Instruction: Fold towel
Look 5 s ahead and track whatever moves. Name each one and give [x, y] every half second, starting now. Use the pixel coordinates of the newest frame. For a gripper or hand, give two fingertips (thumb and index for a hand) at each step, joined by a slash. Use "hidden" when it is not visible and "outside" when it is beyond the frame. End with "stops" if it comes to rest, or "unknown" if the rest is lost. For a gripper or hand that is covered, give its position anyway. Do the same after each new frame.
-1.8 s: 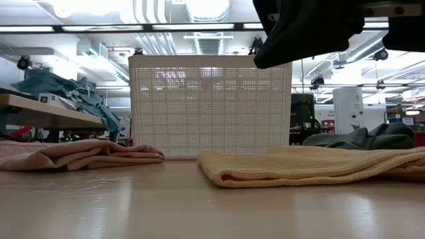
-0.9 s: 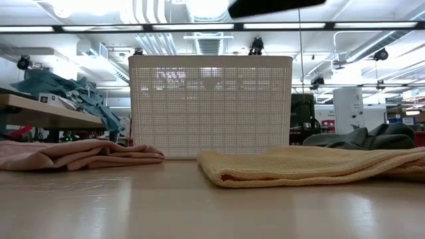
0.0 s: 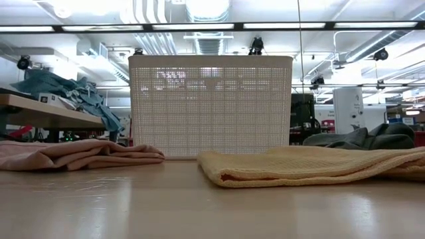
yellow waffle towel: [312, 167] [312, 167] [312, 167] [312, 167] [312, 167] [312, 167] [312, 167] [312, 167] [312, 167] [312, 167] [308, 158]
left gripper: outside outside outside outside outside [157, 31]/[161, 28] [157, 37]/[162, 35] [216, 56]/[165, 81] [222, 91]/[162, 103] [211, 129]/[158, 117] [207, 140]/[157, 121]
right gripper: outside outside outside outside outside [306, 8]/[290, 5] [352, 65]/[324, 34] [362, 98]/[333, 58] [350, 120]/[327, 93] [335, 141]/[319, 132] [294, 176]/[288, 164]

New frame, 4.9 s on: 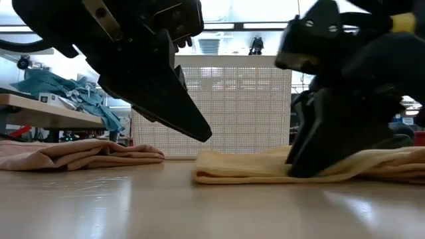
yellow waffle towel: [310, 166] [293, 105] [278, 49] [304, 54] [309, 82] [301, 84] [300, 84] [300, 85] [306, 88] [285, 85] [249, 78]
left gripper: [207, 140]/[157, 121] outside outside outside [229, 17]/[212, 4] [223, 21]/[207, 6] [222, 21]/[206, 8] [222, 9]/[175, 18] [227, 1]/[174, 18] [222, 0]/[187, 11] [211, 0]/[194, 5]

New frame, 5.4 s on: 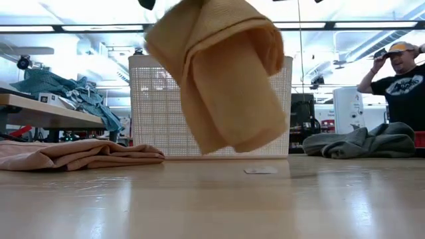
yellow waffle towel: [222, 73] [211, 69] [216, 73] [213, 81] [212, 81] [212, 78] [204, 79] [200, 72] [175, 57] [162, 50] [156, 50]
left gripper: [203, 0]/[199, 0] [199, 0]/[196, 0] [196, 5]/[193, 2] [193, 20]/[189, 18] [191, 21]/[187, 19] [191, 17]/[187, 15] [190, 15]/[186, 13] [180, 7]/[176, 4] outside outside outside
right gripper: [274, 1]/[279, 0] [253, 31]/[255, 21] [246, 24]/[248, 17] [250, 11]/[251, 6] [256, 6]/[256, 2] [262, 3]/[262, 0] [262, 2]/[262, 0] outside outside [309, 8]/[305, 0] [209, 18]/[202, 2]
hand on the right: [415, 54]/[411, 47] [413, 59]/[411, 52] [413, 97]/[412, 98] [392, 74]/[389, 78] outside outside outside outside outside outside outside

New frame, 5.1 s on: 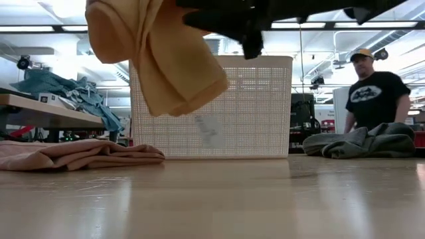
yellow waffle towel: [155, 50] [154, 50] [158, 54] [169, 63] [271, 61] [317, 67] [288, 82] [268, 94] [282, 91] [296, 88] [299, 89]
left gripper: outside outside outside [123, 0]/[90, 3] [115, 0]/[80, 12] outside outside outside outside [193, 0]/[128, 24] [214, 4]/[140, 29]
right gripper: [184, 20]/[176, 2] [160, 27]/[146, 12] outside outside outside outside outside outside outside outside outside

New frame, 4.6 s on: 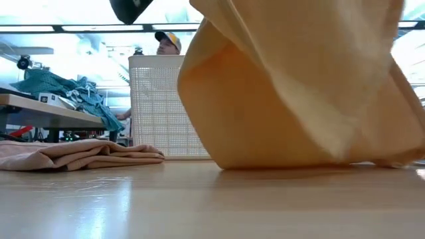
yellow waffle towel: [299, 88] [299, 90] [307, 91] [271, 81] [221, 81] [149, 96] [158, 109] [166, 121] [181, 123] [202, 117] [222, 111]
left gripper: [193, 0]/[128, 24] [219, 5]/[143, 30] [234, 1]/[222, 3] outside outside outside outside outside outside outside outside

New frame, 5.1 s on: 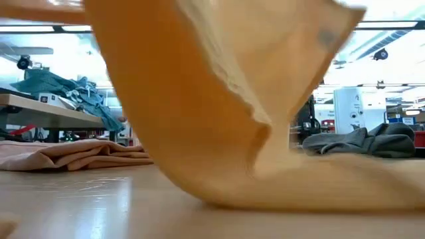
yellow waffle towel: [226, 110] [228, 74] [183, 100] [225, 183] [223, 184] [220, 185] [218, 182] [214, 171] [212, 157] [212, 140] [212, 123]

